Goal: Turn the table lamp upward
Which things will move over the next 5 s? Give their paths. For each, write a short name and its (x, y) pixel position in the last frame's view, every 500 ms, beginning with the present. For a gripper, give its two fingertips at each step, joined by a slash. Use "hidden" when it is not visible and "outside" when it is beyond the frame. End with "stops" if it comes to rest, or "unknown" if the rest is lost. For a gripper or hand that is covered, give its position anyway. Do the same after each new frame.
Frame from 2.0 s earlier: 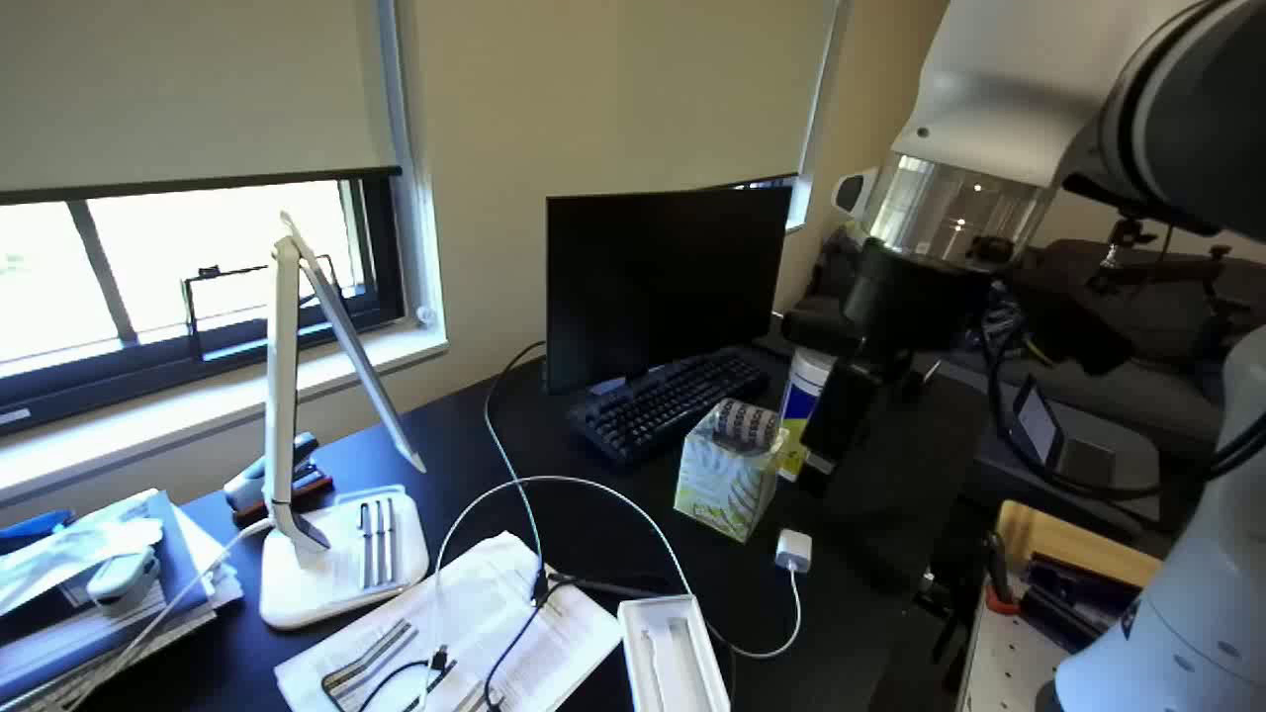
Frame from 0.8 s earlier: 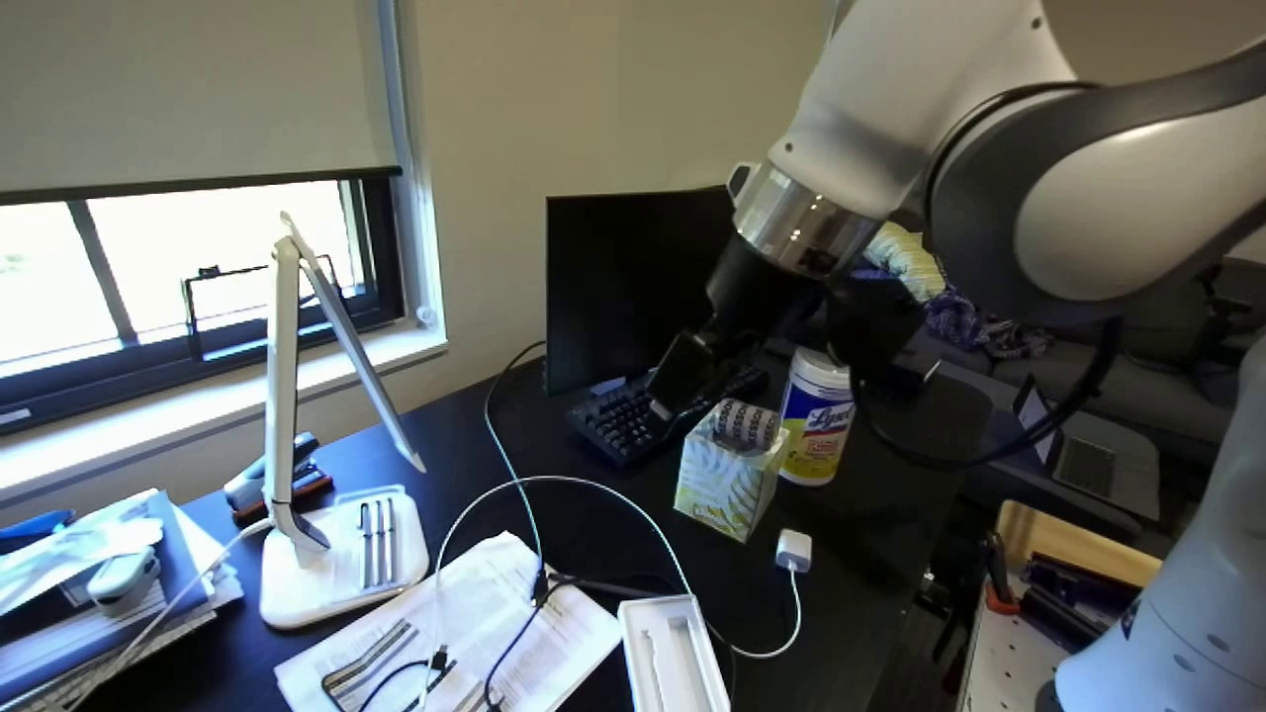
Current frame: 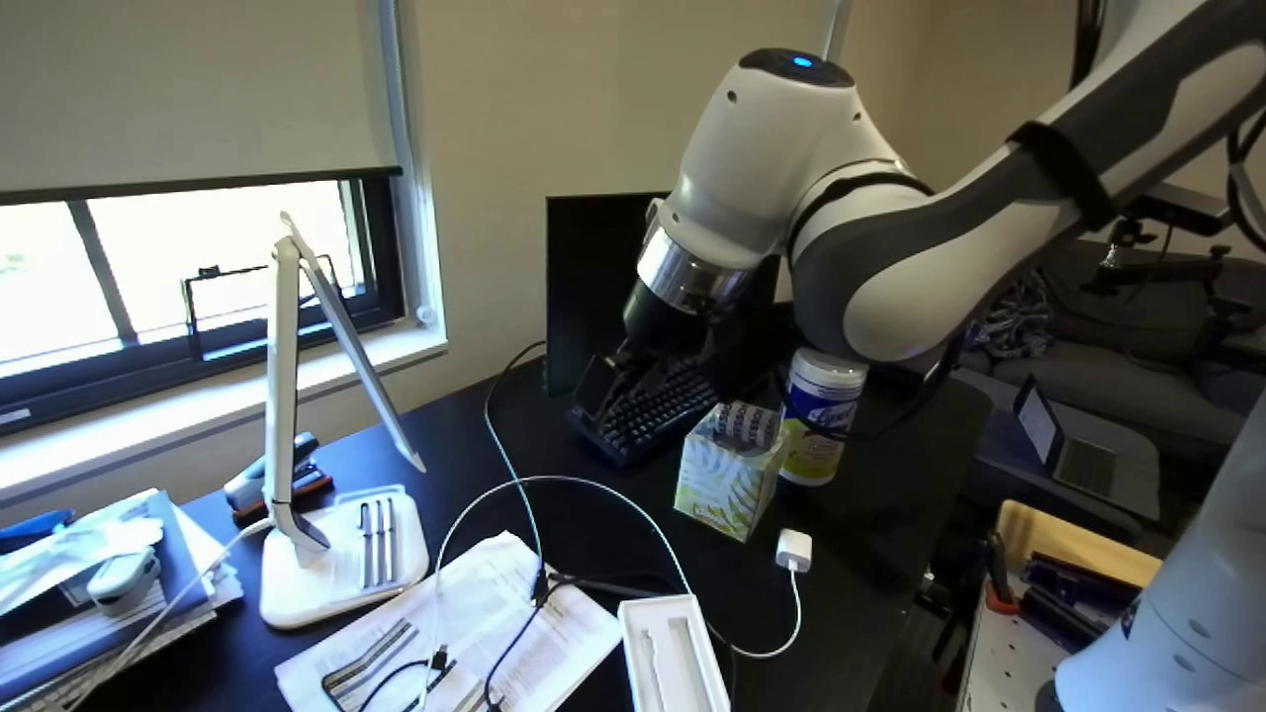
black robot gripper: (582, 425)/(639, 392) (582, 425)/(639, 392) (586, 441)/(639, 406) (587, 456)/(636, 420) (551, 441)/(597, 407) (519, 429)/(562, 396) (506, 429)/(544, 396) (486, 425)/(521, 392) (443, 407)/(472, 378) (396, 407)/(421, 377) (366, 406)/(392, 375)

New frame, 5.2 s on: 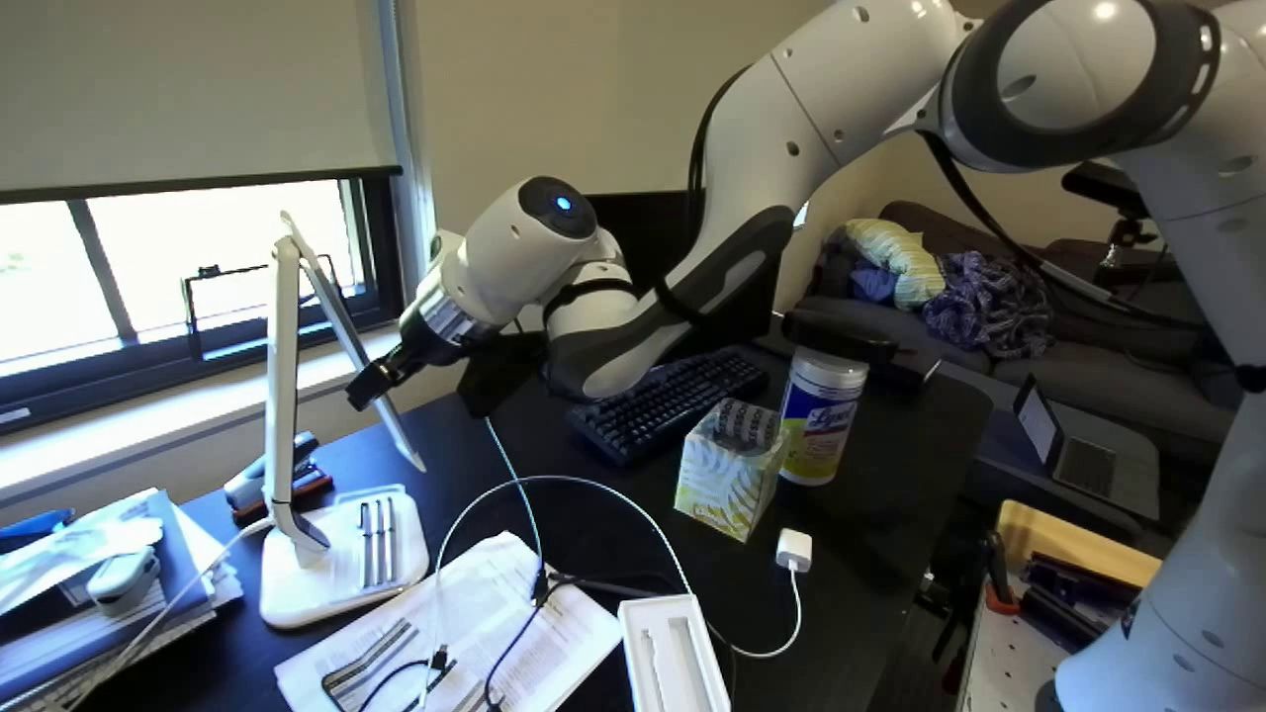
white desk lamp: (336, 439) (337, 435) (342, 427) (321, 420) (299, 412) (298, 410) (334, 417) (341, 421) stops
black robot gripper: (354, 405)/(380, 374) (338, 390)/(361, 365) (338, 360)/(354, 344) (314, 359)/(336, 336) (289, 358)/(317, 328) (290, 360)/(321, 323) (337, 365)/(366, 327) (357, 362)/(385, 317) (379, 346)/(404, 294) (398, 331)/(418, 270) (417, 319)/(433, 249)

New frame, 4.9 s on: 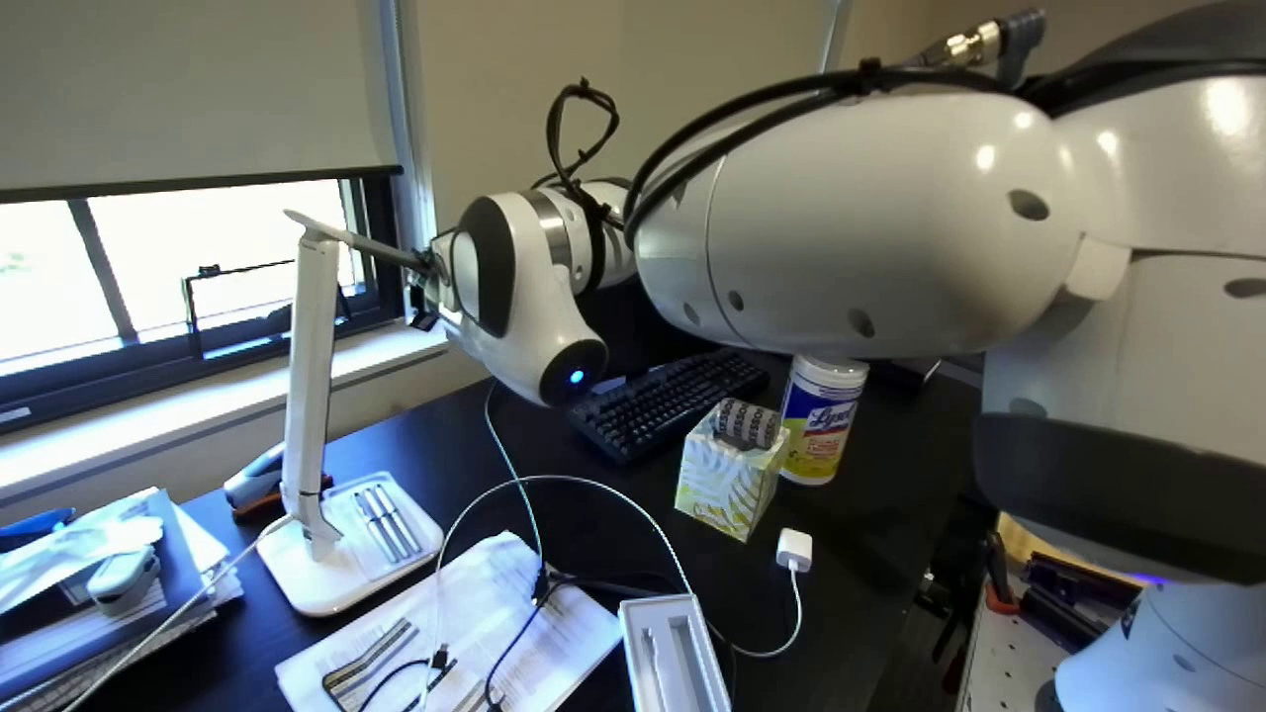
black robot gripper: (415, 318)/(431, 249) (427, 320)/(448, 244) (439, 321)/(465, 239) (444, 315)/(476, 228) (419, 277)/(462, 188) (409, 249)/(457, 159) (410, 264)/(462, 177) (372, 306)/(433, 232) (308, 339)/(378, 282) (305, 335)/(369, 305) (420, 415)/(477, 381)

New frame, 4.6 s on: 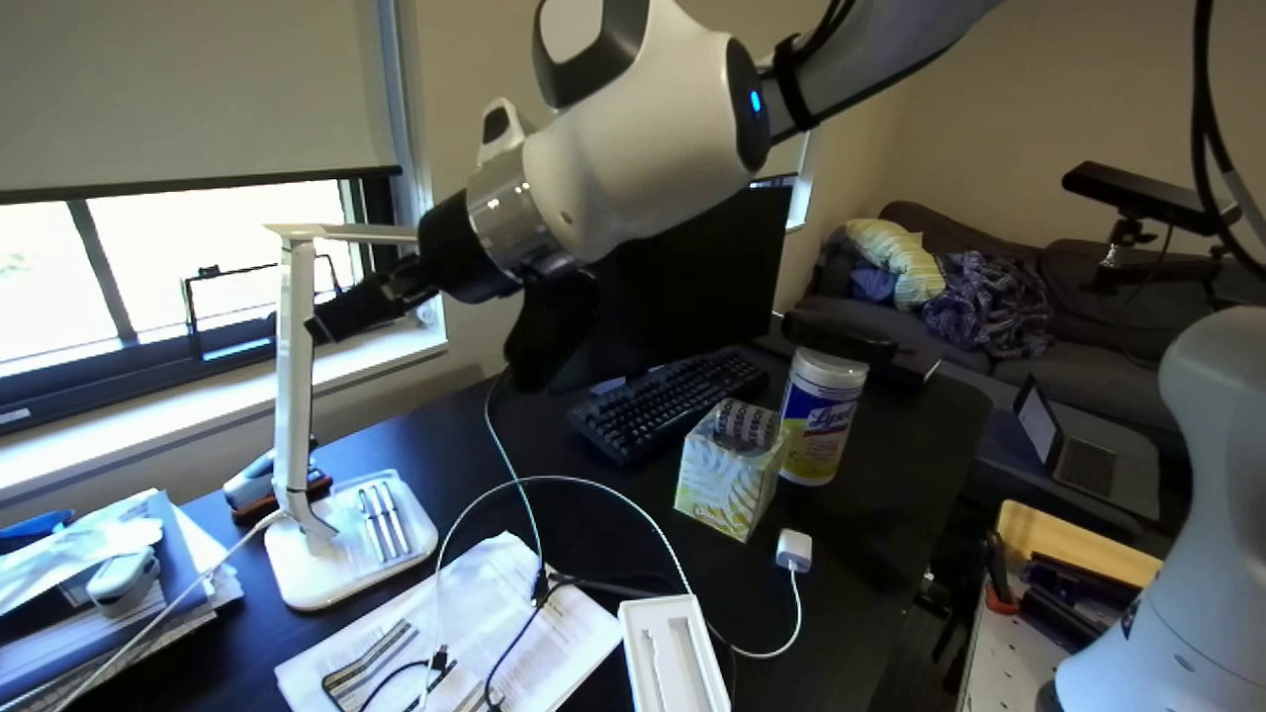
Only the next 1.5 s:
black robot gripper: (309, 332)/(370, 309) (447, 436)/(503, 399) (536, 572)/(578, 522) (601, 629)/(637, 567)

